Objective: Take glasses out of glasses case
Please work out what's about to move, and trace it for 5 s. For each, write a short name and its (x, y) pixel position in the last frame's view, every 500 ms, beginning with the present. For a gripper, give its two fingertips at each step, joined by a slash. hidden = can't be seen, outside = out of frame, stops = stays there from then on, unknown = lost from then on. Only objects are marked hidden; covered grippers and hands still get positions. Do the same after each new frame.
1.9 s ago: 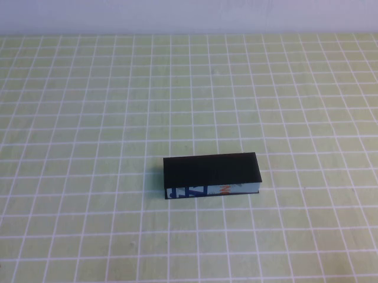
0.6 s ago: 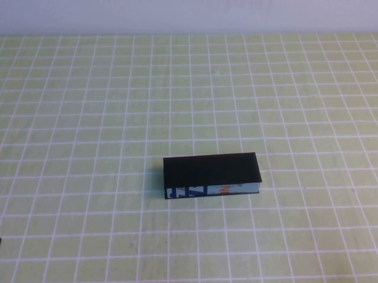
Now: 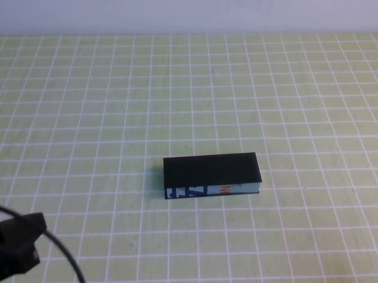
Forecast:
robot's left gripper: (38, 223)/(39, 223) (107, 134)/(107, 134) (172, 139)/(172, 139) (172, 147)/(172, 147) (172, 151)/(172, 151) (171, 155)/(171, 155) stops
robot's right gripper: outside outside outside outside outside (357, 197)/(357, 197) (239, 194)/(239, 194) (211, 194)/(213, 178) (210, 196)/(210, 179) (210, 194)/(209, 177) (206, 178)/(206, 176)

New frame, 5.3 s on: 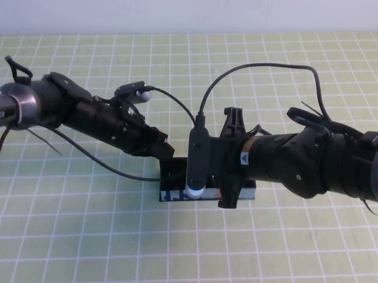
black glasses case: (208, 179) (206, 178) (204, 178) (203, 177) (203, 174) stops
robot's left gripper: (171, 154)/(171, 154) (160, 137)/(160, 137) (171, 168)/(171, 168) (171, 173)/(171, 173) (171, 173)/(171, 173) (172, 176)/(172, 176) (172, 179)/(172, 179) (173, 178)/(173, 178) (167, 161)/(167, 161) (155, 156)/(155, 156) (150, 155)/(150, 155)
robot's right gripper: (201, 159)/(201, 158) (196, 150)/(197, 149) (196, 149)/(196, 148) (190, 143)/(196, 134) (195, 197)/(195, 197) (213, 151)/(213, 151) (205, 152)/(205, 152) (202, 151)/(202, 151) (203, 168)/(203, 168) (198, 186)/(201, 177) (194, 187)/(198, 171)

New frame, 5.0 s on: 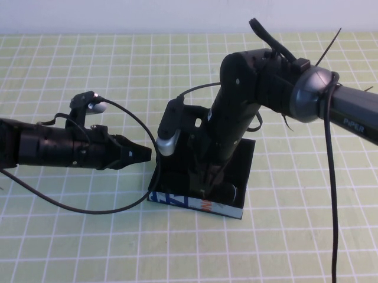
black-framed glasses: (203, 188) (204, 187) (205, 186) (206, 186) (250, 142) (293, 155) (306, 181) (306, 190) (306, 199) (306, 202) (306, 202)
robot's left gripper: (150, 155)/(150, 155) (149, 155)/(149, 155) (149, 156)/(149, 156) (150, 156)/(150, 156) (151, 157)/(151, 157) (151, 157)/(151, 157) (151, 157)/(151, 157) (150, 154)/(150, 154) (131, 106)/(131, 106) (68, 128)/(68, 128) (14, 212)/(14, 212)
robot's right gripper: (194, 187)/(198, 171) (195, 188)/(198, 173) (195, 190)/(199, 177) (200, 183)/(201, 182) (228, 133)/(230, 132) (303, 148)/(305, 148) (300, 191)/(302, 191) (296, 195)/(312, 196) (343, 170)/(353, 170) outside outside

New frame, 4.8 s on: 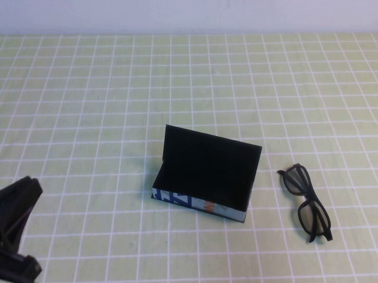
robot's left gripper: (35, 183)/(35, 183) outside outside outside outside outside outside outside outside outside outside

